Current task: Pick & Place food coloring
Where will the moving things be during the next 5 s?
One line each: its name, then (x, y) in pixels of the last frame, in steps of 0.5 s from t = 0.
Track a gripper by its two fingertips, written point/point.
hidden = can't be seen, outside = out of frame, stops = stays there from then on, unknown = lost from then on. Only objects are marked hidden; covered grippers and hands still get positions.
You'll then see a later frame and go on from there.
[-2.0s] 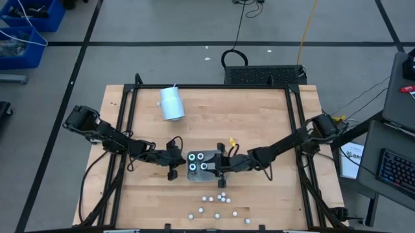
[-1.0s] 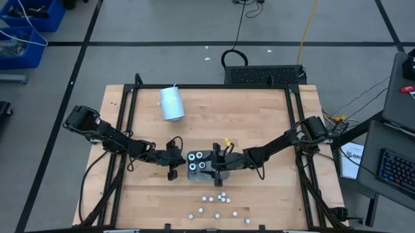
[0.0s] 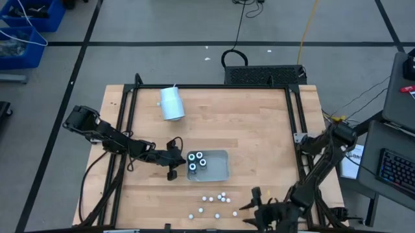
small white-capped food coloring bottle: hidden (247, 221) (247, 221) (247, 221) (239, 207) (225, 184) (217, 172) (212, 165) stops
robot's left gripper: (187, 162)/(187, 162) (187, 162)/(187, 162) (187, 162)/(187, 162) (187, 162)/(187, 162) (187, 162)/(187, 162) (187, 162)/(187, 162) (187, 162)/(187, 162) (187, 162)/(187, 162) (187, 161)/(187, 161) (187, 161)/(187, 161) (181, 178)/(181, 178)
robot's right gripper: (242, 221)/(240, 211) (247, 228)/(244, 218) (247, 227)/(244, 217) (247, 226)/(246, 220) (245, 223)/(244, 220) (226, 190)/(226, 188) (212, 166)/(212, 163) (211, 165)/(211, 162) (210, 166)/(210, 162) (213, 165)/(213, 158) (238, 157)/(238, 156)

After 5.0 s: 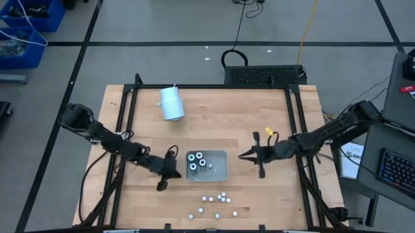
robot's left gripper: (181, 178)/(181, 178) (186, 199)/(186, 199) (189, 215)/(188, 220) (192, 210)/(190, 219) (193, 214)/(191, 221) (193, 214)/(192, 218) (199, 215)/(199, 218) (226, 172)/(226, 175) (220, 162)/(220, 164) stops

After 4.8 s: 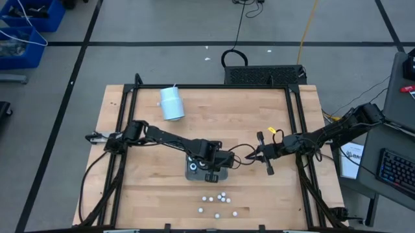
robot's left gripper: (219, 162)/(218, 165) (220, 163)/(220, 165) (223, 163)/(223, 166) (223, 164)/(223, 166) (227, 167)/(227, 170) (228, 171)/(227, 174) (229, 171)/(229, 174) (230, 167)/(229, 181) (225, 187)/(224, 192) (218, 207)/(217, 210) (220, 202)/(216, 214)
robot's right gripper: (245, 157)/(245, 157) (246, 162)/(246, 161) (249, 169)/(246, 161) (248, 165)/(247, 164) (250, 170)/(247, 164) stops

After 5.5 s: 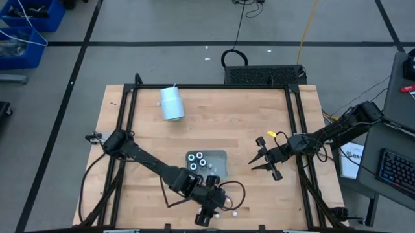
robot's left gripper: (222, 200)/(219, 213) (239, 196)/(237, 209) (255, 185)/(253, 199) (257, 186)/(255, 198) (247, 190)/(247, 201) (242, 185)/(243, 196) (214, 172)/(214, 186) (174, 166)/(177, 179) (173, 160)/(176, 172) (174, 161)/(177, 173) (175, 163)/(176, 176)
robot's right gripper: (250, 168)/(248, 164) (250, 168)/(248, 164) (250, 168)/(248, 164) (250, 169)/(248, 165) (250, 169)/(248, 165) (250, 169)/(248, 165) (250, 169)/(248, 165) (250, 169)/(248, 165) (249, 174)/(247, 170) (241, 204)/(239, 199) (239, 214)/(237, 208)

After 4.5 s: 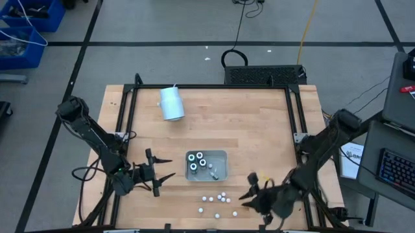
small yellow food coloring bottle: (235, 214) (235, 214) (235, 214) (235, 214) (234, 213) (235, 213) (237, 214) (218, 175) (216, 170) (215, 166) (214, 164)
robot's right gripper: (241, 204)/(239, 199) (239, 214)/(237, 208) (239, 222)/(234, 210) (235, 221)/(231, 212) (234, 214)/(232, 208) (234, 216)/(232, 212) (236, 215)/(235, 213) (217, 176)/(216, 174) (211, 166)/(211, 164) (213, 162)/(213, 160) (213, 165)/(213, 163)

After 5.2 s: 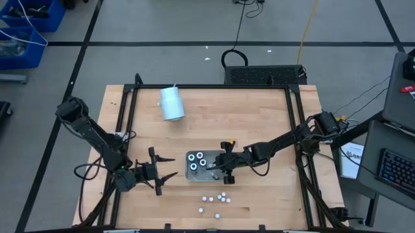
robot's left gripper: (177, 160)/(179, 173) (179, 162)/(180, 174) (179, 163)/(180, 176) (186, 181)/(184, 193) (201, 204)/(199, 216) (203, 207)/(200, 220) (204, 205)/(202, 217) (202, 203)/(201, 215) (202, 204)/(201, 214) (202, 207)/(201, 214) (204, 208)/(203, 215)
robot's right gripper: (214, 166)/(213, 164) (213, 164)/(213, 160) (217, 170)/(216, 167) (241, 166)/(241, 166) (242, 162)/(242, 162) stops

